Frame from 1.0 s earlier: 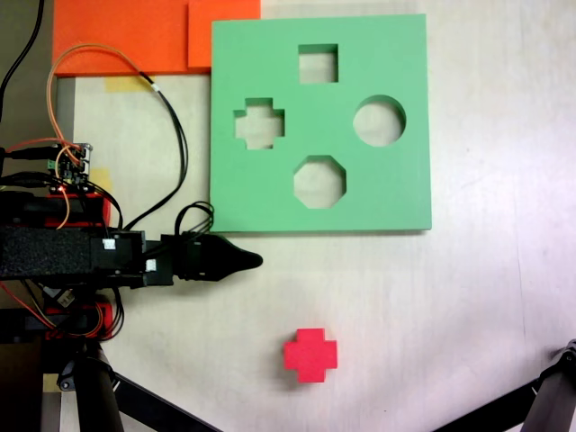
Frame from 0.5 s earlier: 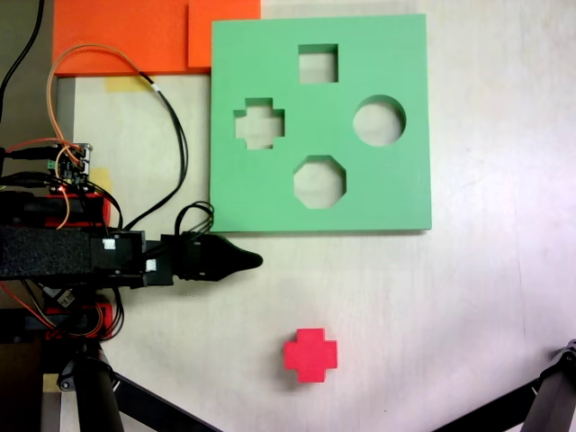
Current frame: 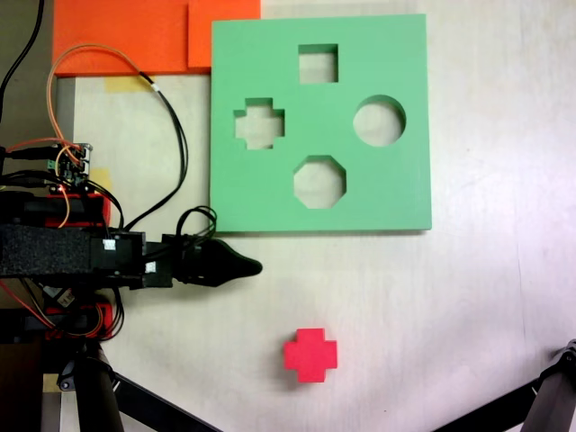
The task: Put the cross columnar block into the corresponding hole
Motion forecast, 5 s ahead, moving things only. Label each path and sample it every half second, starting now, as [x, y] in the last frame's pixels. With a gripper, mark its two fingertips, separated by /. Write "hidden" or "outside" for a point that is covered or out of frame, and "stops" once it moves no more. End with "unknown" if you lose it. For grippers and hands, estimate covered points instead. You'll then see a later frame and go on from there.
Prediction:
red cross-shaped block: [311, 355] [311, 355] [311, 355] [311, 355] [311, 355] [312, 351] [309, 343] [300, 278] [279, 175] [250, 134] [253, 118]
black robot gripper: [262, 267]/[258, 266] [225, 331]/[221, 316] [253, 341]/[251, 321] [292, 401]/[292, 330] [310, 407]/[311, 332] [309, 387]/[311, 329] [305, 368]/[307, 320] [292, 302]/[296, 253] [269, 199]/[274, 148] [244, 155]/[247, 105] [248, 138]/[250, 90]

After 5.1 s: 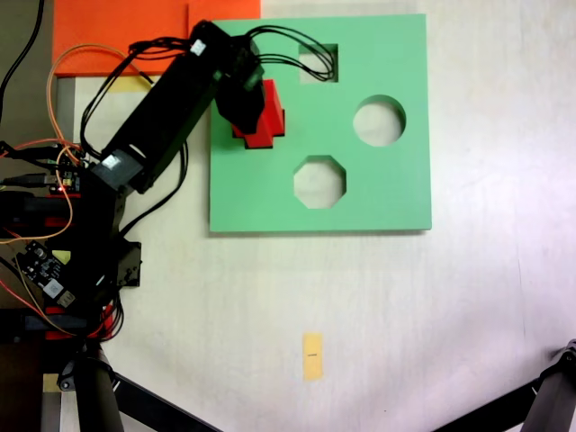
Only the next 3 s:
black robot gripper: [249, 134]/[251, 87] [251, 139]/[253, 91] [251, 143]/[251, 86] [257, 186]/[255, 149] [262, 229]/[259, 212] [266, 263]/[261, 262] [263, 262]/[259, 261]

